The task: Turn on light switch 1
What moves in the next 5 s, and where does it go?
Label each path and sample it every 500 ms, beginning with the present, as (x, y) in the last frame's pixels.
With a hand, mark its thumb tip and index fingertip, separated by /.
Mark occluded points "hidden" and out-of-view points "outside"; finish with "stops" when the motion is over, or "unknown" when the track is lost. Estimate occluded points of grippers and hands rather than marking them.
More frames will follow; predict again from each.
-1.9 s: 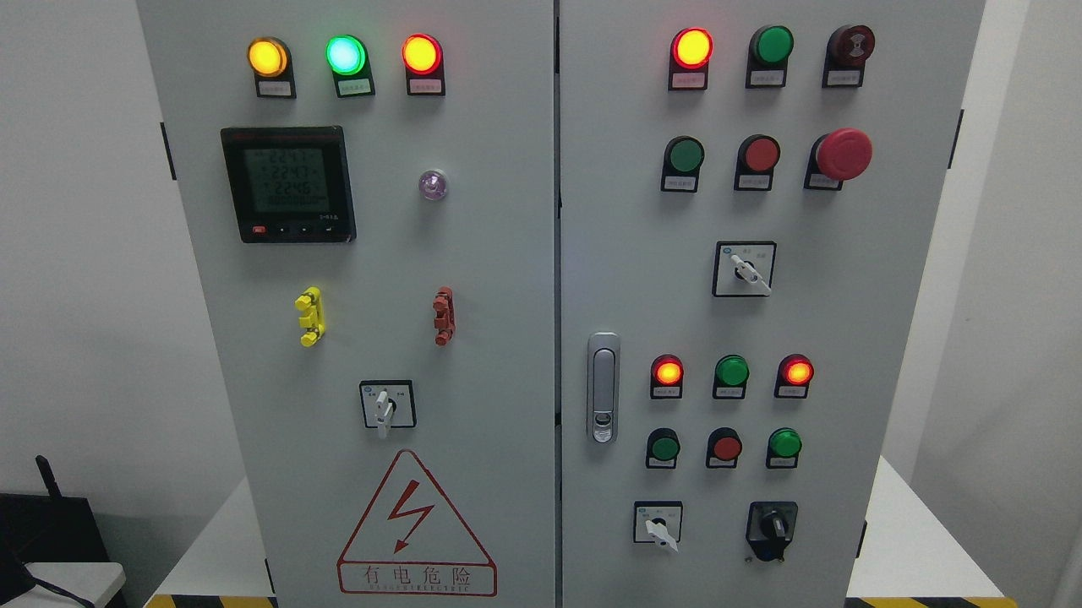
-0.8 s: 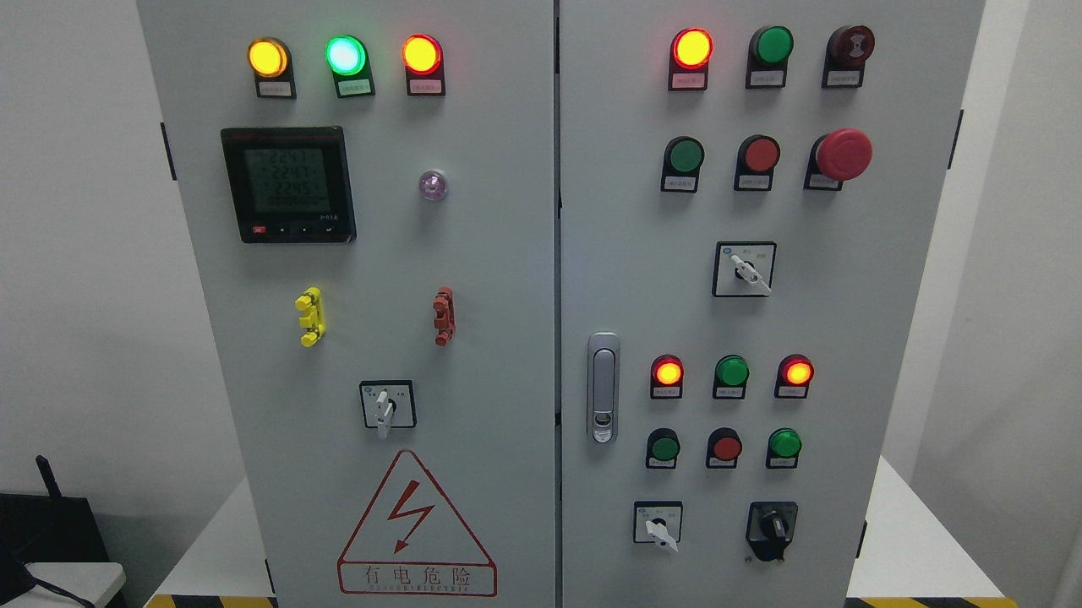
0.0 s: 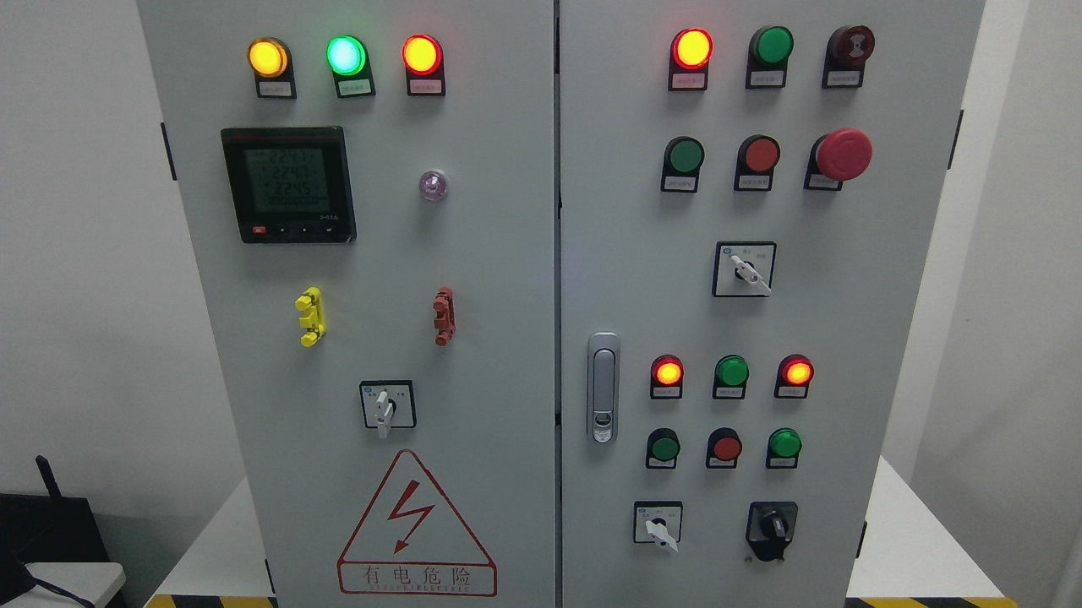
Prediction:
dark grey robot hand: outside outside outside outside outside outside outside (284, 566)/(270, 564) (318, 546)/(301, 546) (350, 518)/(329, 520) (366, 495)/(342, 498)

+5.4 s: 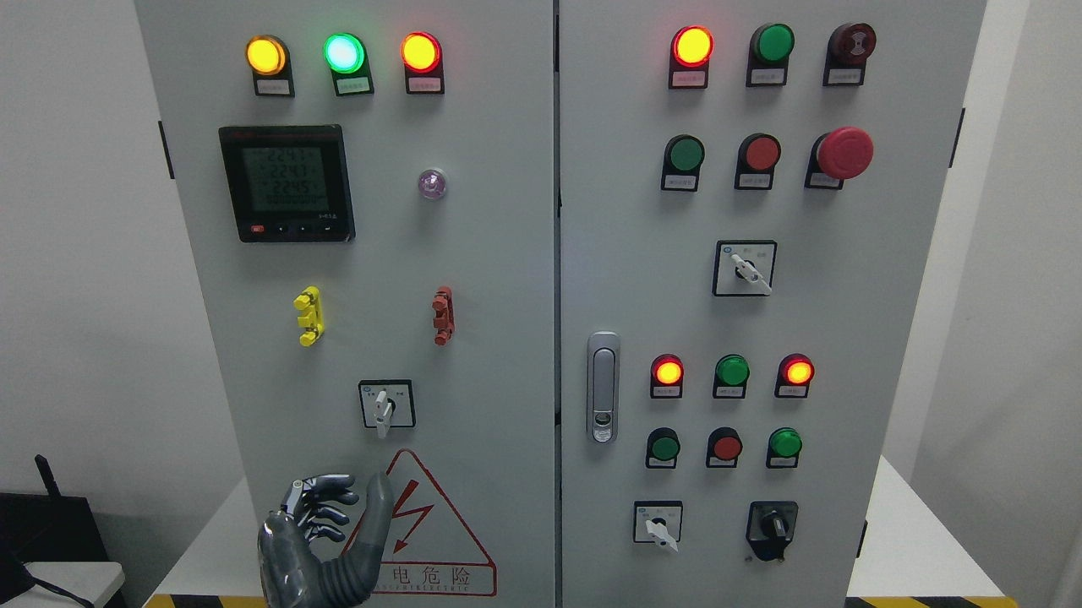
dark grey robot hand: (379, 476)/(352, 480) (387, 456)/(358, 460) (392, 442)/(363, 447) (395, 431)/(368, 436) (394, 415)/(371, 427) (398, 411)/(375, 423) (398, 409)/(375, 423) stops

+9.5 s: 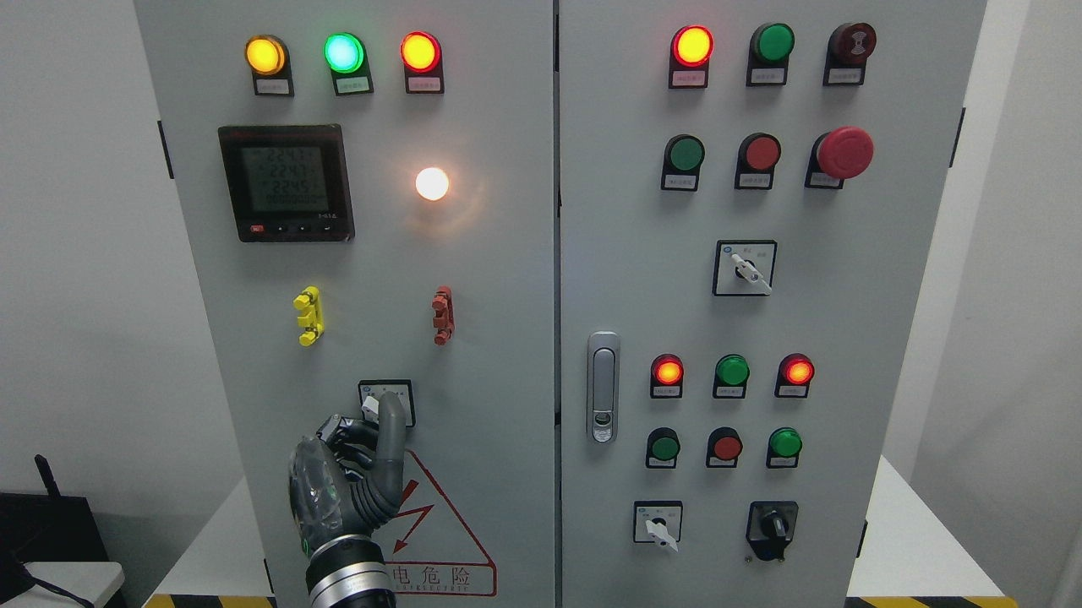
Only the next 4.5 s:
dark grey robot hand: (389, 395)/(367, 426) (388, 404)/(369, 436) (384, 421)/(367, 453) (376, 470)/(359, 493) outside outside outside outside outside outside

